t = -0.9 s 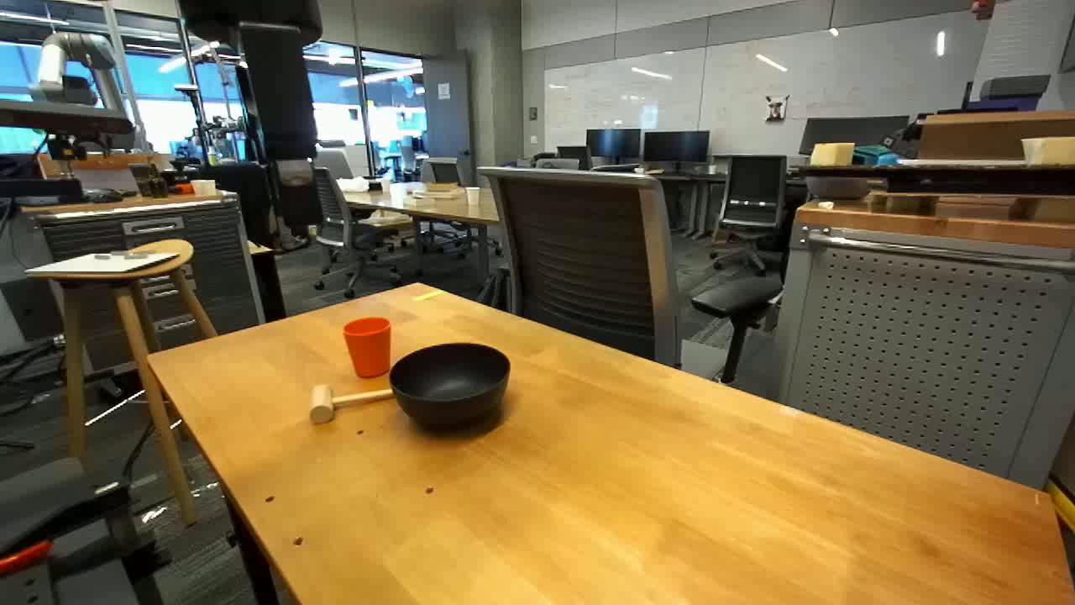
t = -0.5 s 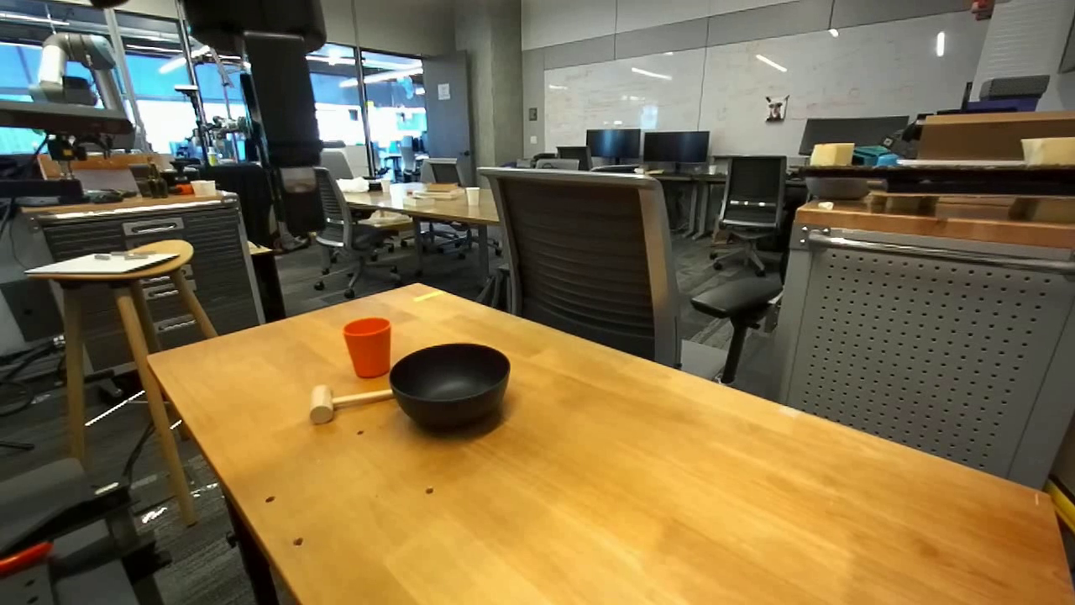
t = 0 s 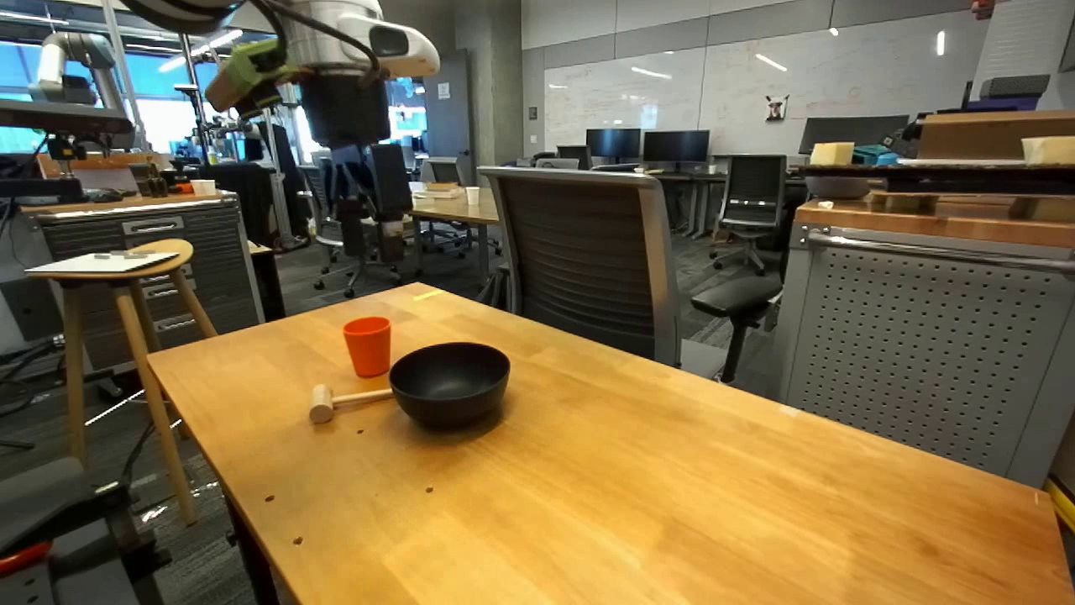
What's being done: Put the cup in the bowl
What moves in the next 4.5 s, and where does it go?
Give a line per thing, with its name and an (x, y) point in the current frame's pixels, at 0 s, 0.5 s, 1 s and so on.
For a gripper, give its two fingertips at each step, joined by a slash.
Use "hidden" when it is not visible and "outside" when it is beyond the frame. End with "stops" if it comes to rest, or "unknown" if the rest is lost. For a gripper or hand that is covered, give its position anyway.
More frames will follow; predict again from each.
orange cup: (368, 346) (368, 346) (369, 346) (379, 342) (389, 335) (411, 316) (481, 284) (477, 352) (459, 372) (440, 377)
gripper: (394, 261)/(358, 257) (421, 300)/(379, 296) (428, 332)/(387, 329) (436, 344)/(402, 342) (415, 351)/(405, 349) (428, 324)/(426, 324) (501, 281)/(499, 281) (497, 372)/(495, 371) (461, 386)/(460, 385) (480, 376)/(467, 361)

